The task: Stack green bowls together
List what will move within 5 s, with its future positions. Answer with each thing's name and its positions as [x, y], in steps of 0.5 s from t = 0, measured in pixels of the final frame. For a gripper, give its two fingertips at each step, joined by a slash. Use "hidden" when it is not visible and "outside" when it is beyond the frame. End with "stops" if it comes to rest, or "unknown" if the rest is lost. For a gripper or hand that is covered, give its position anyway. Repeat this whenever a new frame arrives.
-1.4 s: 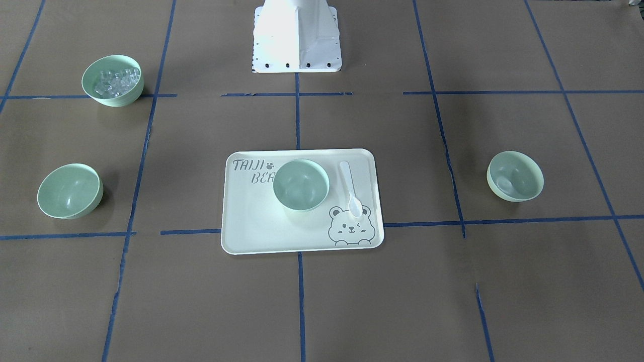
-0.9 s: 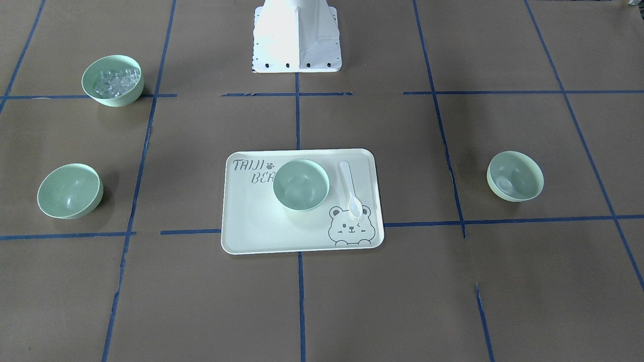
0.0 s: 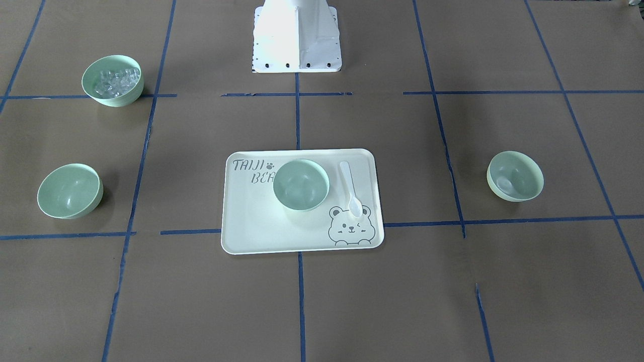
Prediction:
empty green bowl: [70, 191] [70, 191] [70, 191] [70, 191] [73, 190] [83, 185] [149, 175] [259, 160] [297, 163] [303, 169] [303, 175]
robot's right gripper: outside outside [27, 185]/outside [56, 192]/[24, 196] [59, 193]/[33, 196] [55, 193]/[54, 193] [114, 180]/[112, 181] [250, 160]/[249, 160] [280, 160]/[278, 160] [278, 169]/[277, 169] [280, 171]/[277, 170]

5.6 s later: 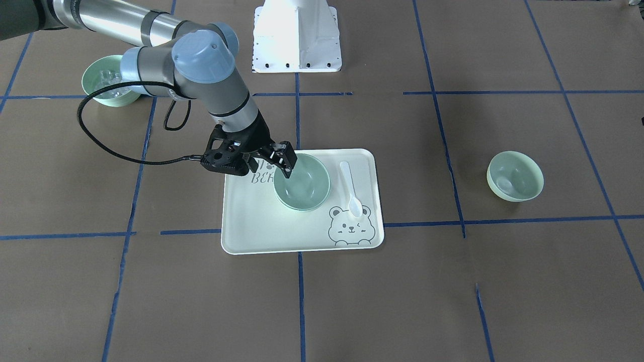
empty green bowl: [515, 176] [515, 176] [515, 176] [507, 178] [488, 183] [379, 174] [311, 170] [306, 174] stops
robot's left gripper: outside/[641, 122] [604, 160]/[570, 153] [558, 174]/[526, 170] [542, 178]/[526, 176] [508, 183]/[507, 183] [376, 171]/[375, 171] [333, 168]/[331, 168] [328, 169]/[326, 169] [329, 170]/[324, 170] [361, 168]/[329, 166] [482, 165]/[442, 157]
robot's right gripper: [287, 175]/[260, 171] [232, 168]/[198, 164] [209, 167]/[175, 164] [208, 167]/[174, 164] [203, 165]/[169, 162] [142, 168]/[107, 167] [118, 170]/[81, 170] [116, 170]/[79, 170] [116, 170]/[79, 170] [106, 171]/[69, 171] [5, 195]/outside

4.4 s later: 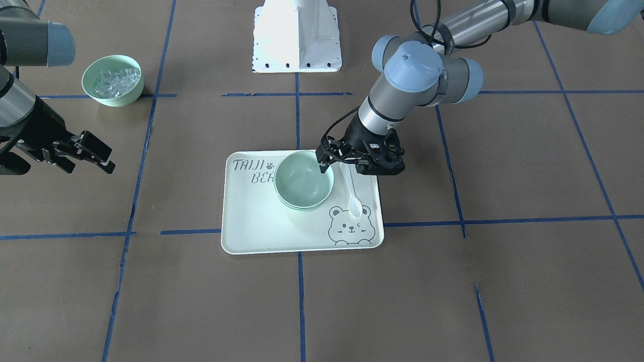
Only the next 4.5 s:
robot's left gripper: [352, 168]/[321, 167] [459, 166]/[420, 158] [643, 164]/[595, 151] outside outside outside outside outside outside outside
robot's right gripper: [112, 170]/[75, 170] [24, 190]/outside outside outside outside outside outside outside stops

